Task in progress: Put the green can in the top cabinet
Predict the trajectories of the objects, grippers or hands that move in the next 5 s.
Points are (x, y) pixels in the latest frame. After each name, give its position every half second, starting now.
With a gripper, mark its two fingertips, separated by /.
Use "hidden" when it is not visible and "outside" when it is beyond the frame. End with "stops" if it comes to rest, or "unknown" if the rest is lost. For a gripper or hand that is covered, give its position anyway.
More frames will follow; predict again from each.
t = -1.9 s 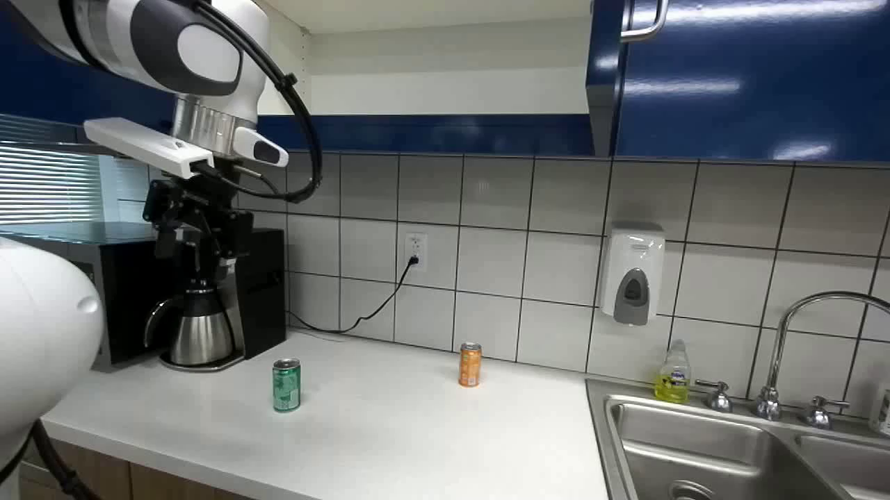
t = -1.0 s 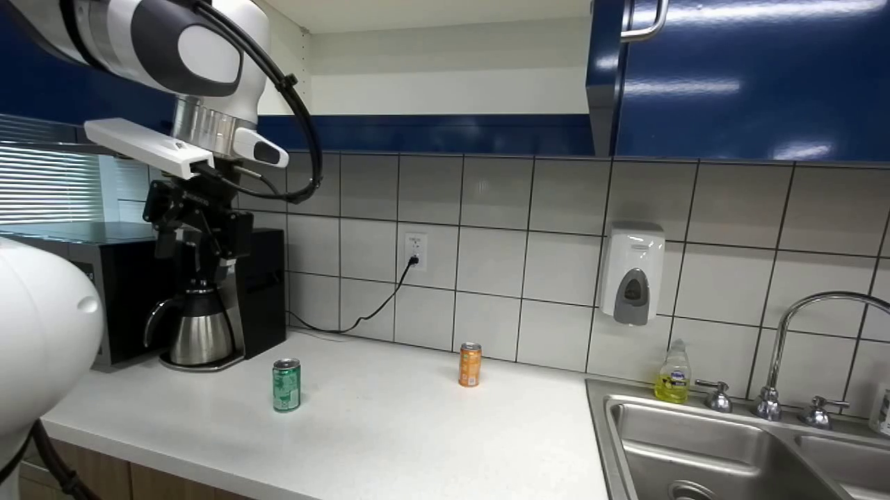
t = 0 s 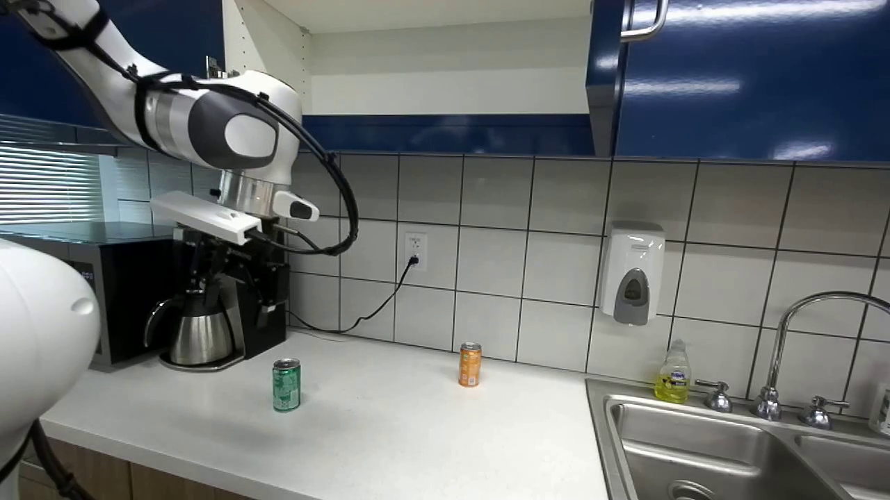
green can: (286, 385) (286, 385) (286, 385) (286, 385) (286, 385) (286, 385) (286, 385) (286, 385) (286, 385) (285, 383) (277, 359)
gripper: (260, 324)/(211, 308) (281, 370)/(234, 357) (291, 390)/(244, 383) (296, 394)/(250, 392) (299, 388)/(256, 387) (303, 387)/(262, 387) (303, 384)/(262, 385) (304, 381)/(264, 383) (299, 383)/(272, 385) (298, 384)/(272, 385) (297, 377)/(271, 377)

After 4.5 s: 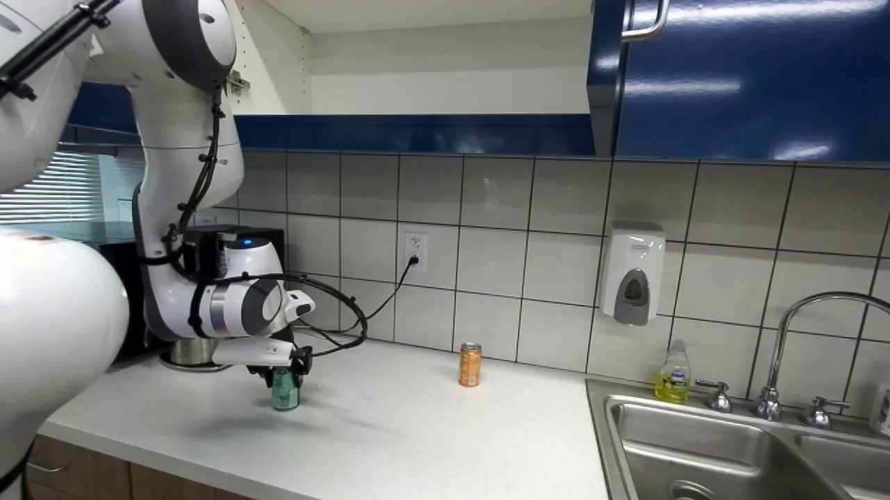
green can: (285, 385) (277, 361) (270, 336) (262, 310) (254, 255) (245, 200) (248, 156) (251, 114) (261, 87) (274, 76) (285, 70)
gripper: (298, 384)/(272, 385) (297, 378)/(271, 379) (293, 348)/(267, 348) (278, 310)/(249, 310) (267, 259)/(236, 258) (263, 200)/(232, 199) (262, 148)/(232, 147) (264, 107)/(235, 107) (274, 85)/(247, 85) (286, 73)/(261, 74) (297, 65)/(274, 68)

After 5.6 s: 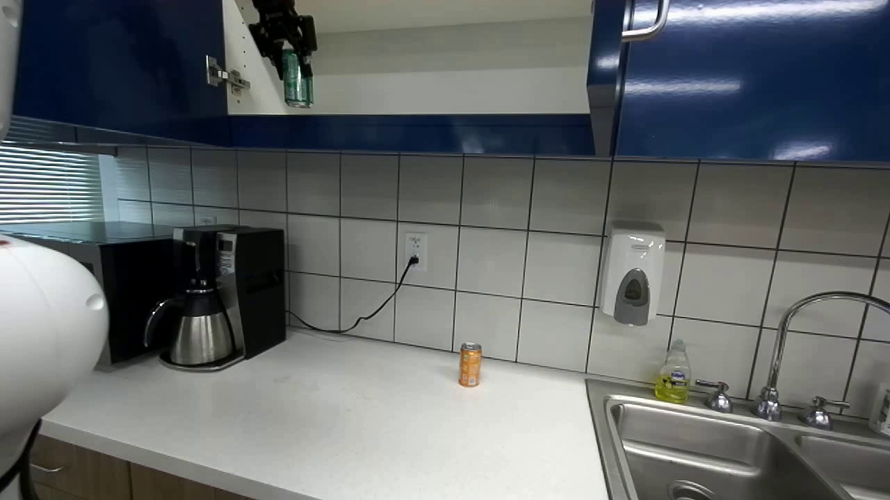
green can: (298, 78) (303, 82) (306, 86) (309, 88) stops
gripper: (309, 77)/(287, 80) (314, 81)/(293, 83) (317, 87)/(296, 89) (320, 88)/(300, 90) (325, 90)/(299, 91) (330, 91)/(300, 93) (327, 84)/(297, 86) (323, 71)/(293, 73) (314, 54)/(282, 56) (297, 36)/(262, 37) (275, 27)/(238, 29)

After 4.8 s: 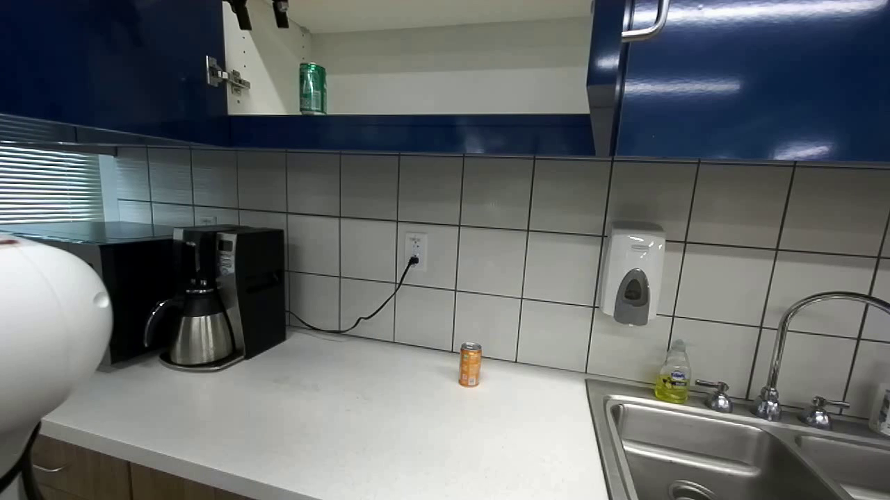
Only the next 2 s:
gripper: (284, 28)/(248, 31) (263, 34)/(224, 34) (251, 73)/(210, 71) (246, 135)/(203, 131) (247, 171)/(203, 166)

